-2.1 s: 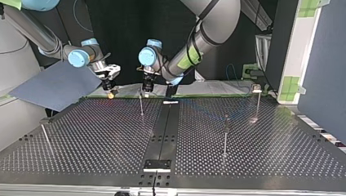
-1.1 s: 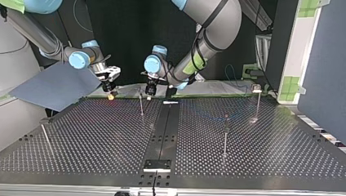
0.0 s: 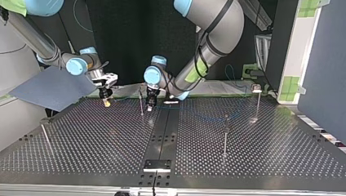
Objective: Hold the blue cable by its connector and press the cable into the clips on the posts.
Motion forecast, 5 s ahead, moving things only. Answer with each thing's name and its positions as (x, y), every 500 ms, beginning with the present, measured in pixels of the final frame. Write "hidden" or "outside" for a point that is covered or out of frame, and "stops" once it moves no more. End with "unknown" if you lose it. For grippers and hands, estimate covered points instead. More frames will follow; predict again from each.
blue cable: (189, 111) (189, 111) (190, 110) (190, 106) stops
robot's left gripper: (150, 110) (150, 110) (152, 106) (154, 98) (143, 89) (148, 80) (144, 83) (144, 85) (144, 85) (143, 82) (145, 80)

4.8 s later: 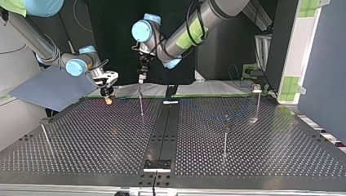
blue cable: (191, 104) (191, 105) (191, 105) (190, 105) (188, 108) (186, 110) stops
robot's left gripper: (142, 80) (150, 79) (157, 74) (166, 77) (175, 70) (187, 66) stops
robot's right gripper: (111, 99) (111, 99) (111, 99) (111, 99) (100, 99) (90, 103) stops

